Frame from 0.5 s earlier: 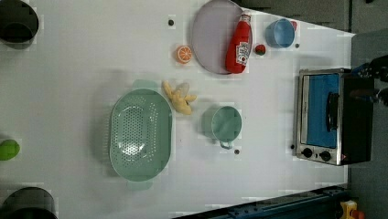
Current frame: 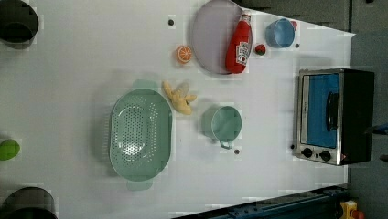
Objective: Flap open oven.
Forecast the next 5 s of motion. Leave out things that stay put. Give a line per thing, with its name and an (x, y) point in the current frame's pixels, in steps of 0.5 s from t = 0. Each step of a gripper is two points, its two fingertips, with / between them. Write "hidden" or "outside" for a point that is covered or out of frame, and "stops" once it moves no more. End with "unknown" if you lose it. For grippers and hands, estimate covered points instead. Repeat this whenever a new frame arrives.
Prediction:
blue oven door with black handle: (322, 111) (322, 111) (322, 111) (322, 111) (322, 111) (322, 111) (322, 111) (322, 111) (318, 111) (303, 110) (291, 109)
robot gripper: (366, 131)/(380, 157) (366, 129)/(376, 147) (367, 126)/(372, 136) (369, 122)/(370, 125) (358, 118)/(359, 121) (346, 115)/(346, 118) (335, 112)/(335, 115) (333, 112)/(333, 115) (321, 109)/(321, 113) (295, 108)/(295, 112) (280, 107)/(280, 111)

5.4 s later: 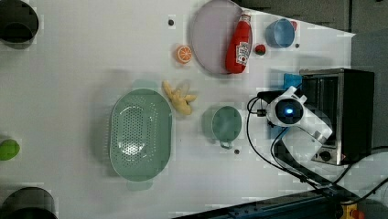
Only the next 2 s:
robot gripper: (278, 107)/(278, 111) (277, 95)/(277, 99) (300, 99)/(301, 104) (340, 114)/(341, 121) (369, 118)/(372, 125)

